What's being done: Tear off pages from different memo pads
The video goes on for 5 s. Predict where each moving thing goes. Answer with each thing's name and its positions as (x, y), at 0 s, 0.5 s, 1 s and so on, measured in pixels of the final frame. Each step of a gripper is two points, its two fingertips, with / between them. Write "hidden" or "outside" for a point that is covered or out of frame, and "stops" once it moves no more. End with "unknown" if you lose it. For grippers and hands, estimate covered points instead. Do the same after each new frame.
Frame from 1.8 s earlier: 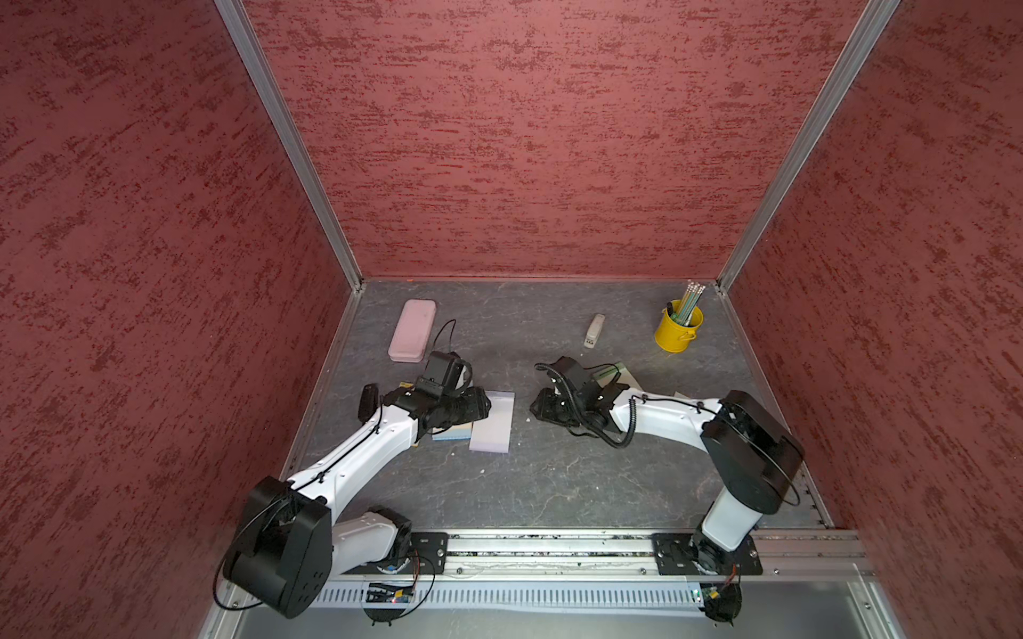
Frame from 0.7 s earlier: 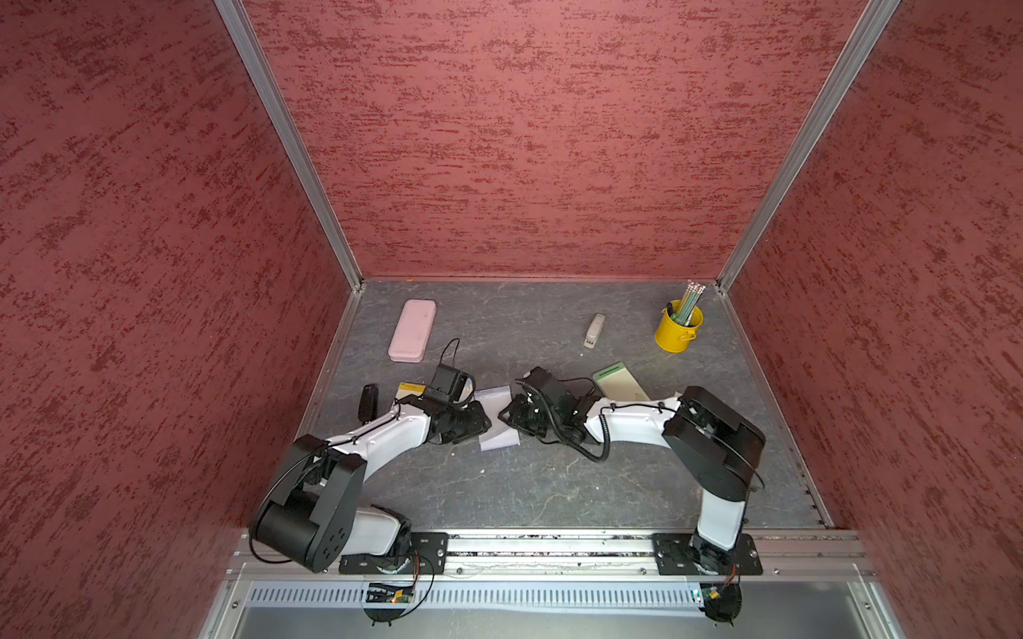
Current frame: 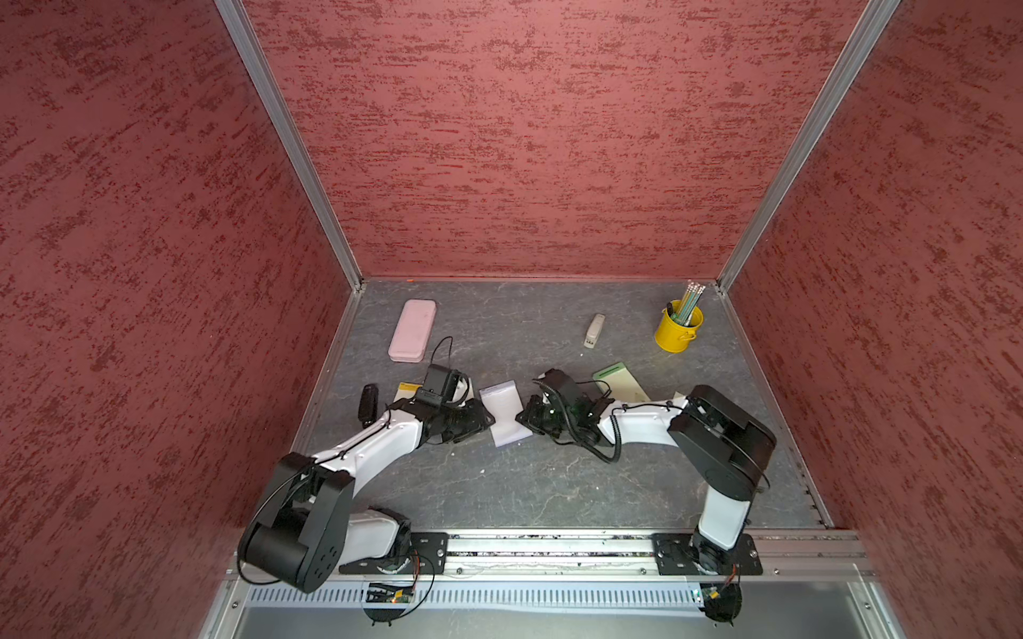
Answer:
lavender memo pad: (507, 414) (552, 400) (541, 390) (542, 386) (540, 385) (532, 389) (531, 389) (534, 392) stops
pale lavender memo page: (505, 412) (543, 386) (534, 379) (533, 376) (531, 378) (530, 387) (531, 388) (534, 392) stops
robot's left gripper: (479, 428)/(494, 421) (486, 388)/(503, 374) (507, 375)/(521, 363) (518, 374)/(530, 363) (517, 368)/(525, 360) (519, 363)/(522, 360) (516, 358)/(518, 357) (517, 359)/(519, 358) (533, 360)/(534, 359) stops
robot's right gripper: (517, 416)/(517, 416) (546, 377)/(546, 377) (541, 371)/(541, 371) (535, 367)/(535, 367) (534, 368)/(534, 368) (537, 371)/(537, 371) (546, 385)/(546, 385) (558, 384)/(568, 387) (554, 379)/(559, 381) (553, 385)/(554, 385) (551, 386)/(552, 386)

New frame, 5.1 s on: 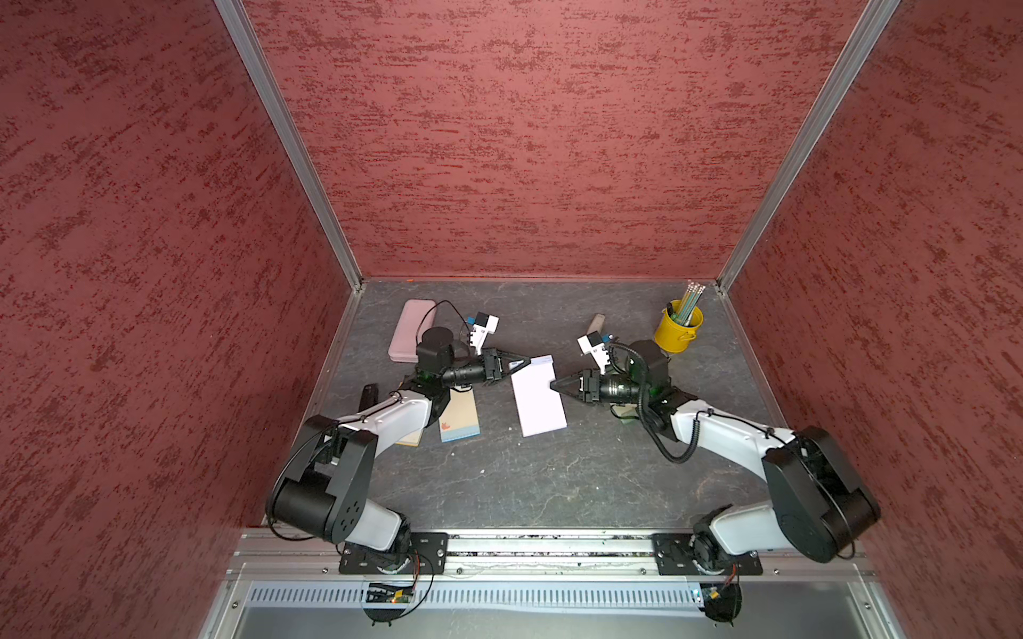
robot's left gripper: (527, 361)/(528, 360) (509, 362)/(511, 360) (513, 365)/(515, 364) (509, 369)/(511, 368) (507, 365)/(511, 364) (512, 363)/(515, 362) (512, 364)/(515, 363) (513, 369)/(516, 369) (514, 370)/(517, 370) (515, 371)/(518, 371) (507, 374)/(509, 373)
robot's right gripper: (550, 385)/(554, 386) (541, 408)/(558, 393) (526, 419)/(540, 396) (533, 408)/(550, 392) (534, 407)/(553, 393) (510, 412)/(532, 400) (515, 415)/(528, 408) (514, 421)/(524, 414) (517, 421)/(519, 419) (520, 420)/(520, 419) (532, 421)/(545, 409)

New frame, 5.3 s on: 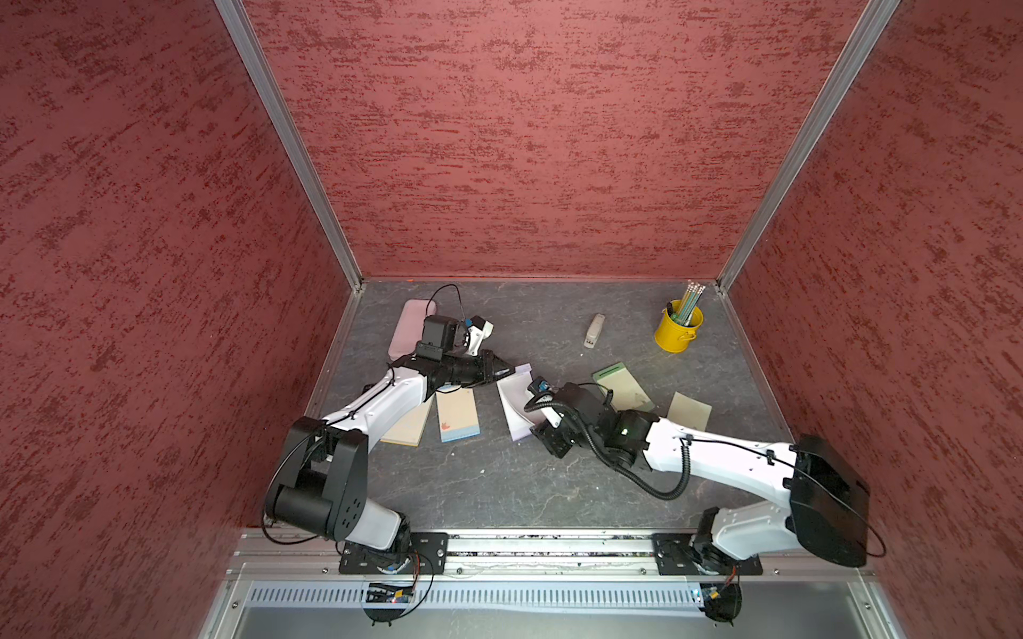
robot's left gripper: (510, 371)/(513, 371) (512, 368)/(515, 368) (522, 371)/(524, 372) (524, 374)/(526, 374) (519, 374)/(522, 374) (521, 375)/(524, 376) (522, 376)/(525, 377) (523, 376)/(526, 377) stops

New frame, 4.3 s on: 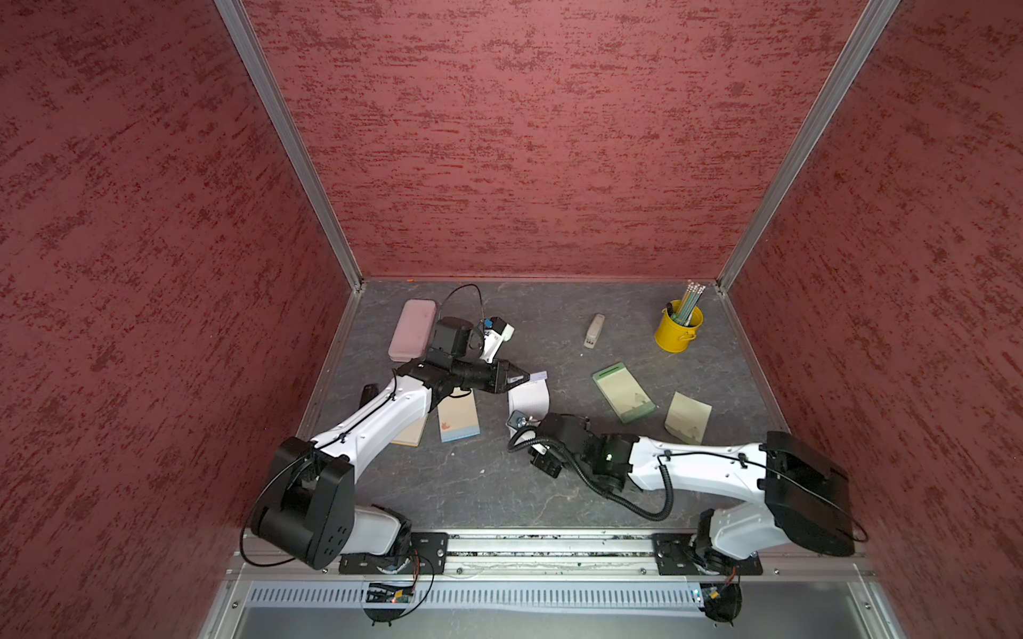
lavender memo pad: (529, 411) (532, 412) (534, 413) (535, 416) (532, 417) (527, 418) (521, 410) (516, 396) (516, 388) stops
pale lavender memo page: (529, 404) (532, 404) (534, 404) (538, 400) (540, 392) (540, 381) (529, 392) (517, 395) stops
robot's left gripper: (525, 377)/(528, 378) (528, 378)/(531, 378) (530, 381)/(533, 381) (531, 383)/(534, 383) (534, 395)/(537, 395) (533, 393)/(535, 394) (512, 376)/(515, 375) (502, 361)/(507, 361) (510, 353)/(515, 353) stops
robot's right gripper: (528, 441)/(534, 430) (528, 434)/(540, 415) (534, 422)/(537, 417) (537, 414)/(537, 414) (538, 404)/(543, 400) (534, 402)/(543, 397) (554, 397)/(569, 387) (541, 420)/(560, 401) (518, 405)/(543, 389) (522, 401)/(540, 390) (530, 398)/(540, 391)

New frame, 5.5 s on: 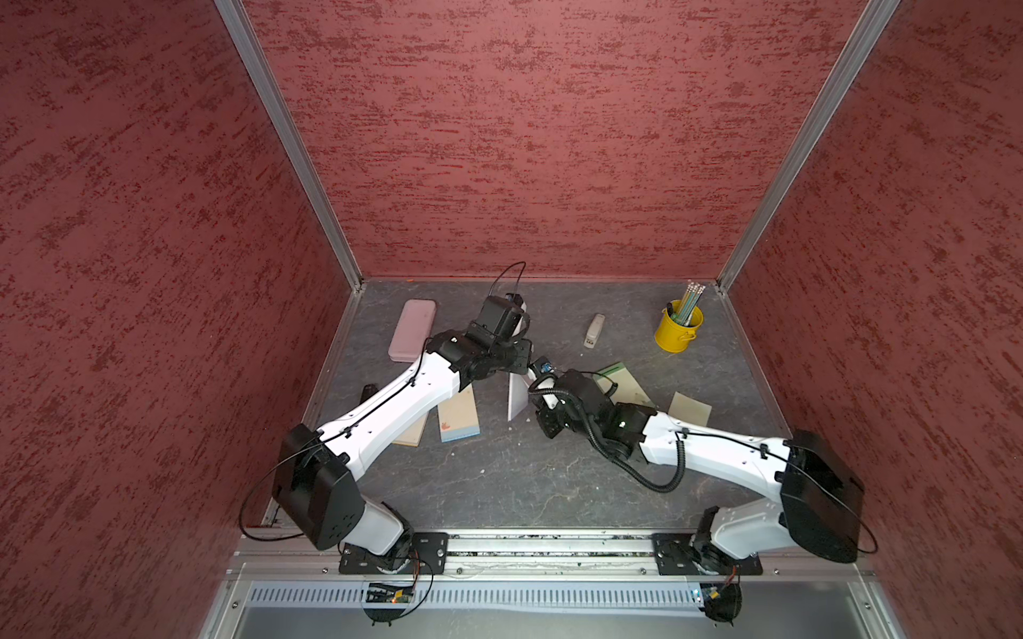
lavender memo pad: (519, 388) (527, 393) (532, 399) (527, 401) (529, 404) (532, 404) stops
pale lavender memo page: (521, 388) (531, 391) (535, 395) (527, 393) (529, 395) (532, 393) (534, 390) (537, 386) stops
robot's left gripper: (521, 352)/(525, 353) (533, 358)/(538, 360) (537, 366)/(541, 368) (522, 368)/(525, 368) (522, 371)/(526, 370) (523, 370)/(527, 370) (524, 370)/(527, 370) (526, 370)/(529, 369) (529, 370)/(533, 369) stops
robot's right gripper: (531, 401)/(533, 399) (534, 407)/(535, 406) (530, 406)/(532, 404) (534, 412)/(545, 401) (533, 414)/(550, 398) (537, 410)/(553, 397) (544, 403)/(546, 401) (548, 400)/(548, 400) (554, 392)/(554, 392) (556, 392)/(556, 392) (552, 396)/(564, 386)

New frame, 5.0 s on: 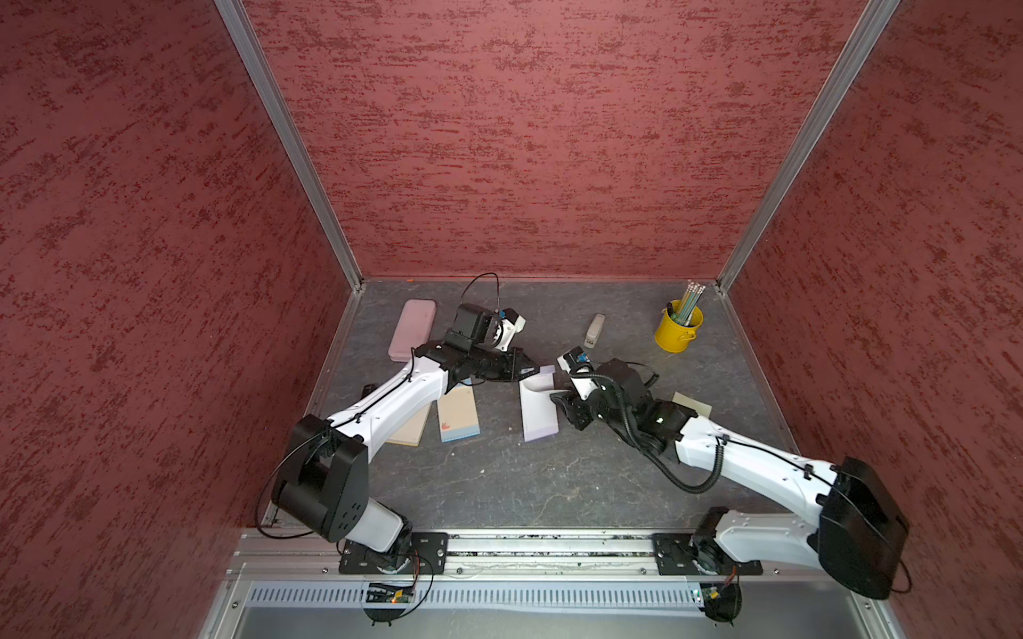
pale lavender memo page: (542, 383) (543, 381) (546, 381) (545, 379) (546, 378) (550, 373) (553, 369) (560, 367) (566, 367) (606, 351) (627, 350)
robot's left gripper: (535, 370)/(538, 370) (532, 368)/(539, 367) (506, 364)/(523, 365) (513, 381)/(534, 395) (530, 388)/(536, 394) (534, 385)/(535, 385) (533, 386)/(537, 388) (536, 387)/(537, 387) (536, 383)/(537, 384) (516, 384)/(517, 384) (542, 393)/(543, 393)
robot's right gripper: (552, 396)/(564, 386) (558, 387)/(558, 387) (558, 385)/(558, 385) (560, 382)/(560, 382) (560, 382)/(560, 382) (563, 372)/(563, 372) (566, 366)/(566, 366) (576, 362)/(576, 362) (579, 363)/(579, 363) (616, 353)/(616, 353) (638, 361)/(638, 361)

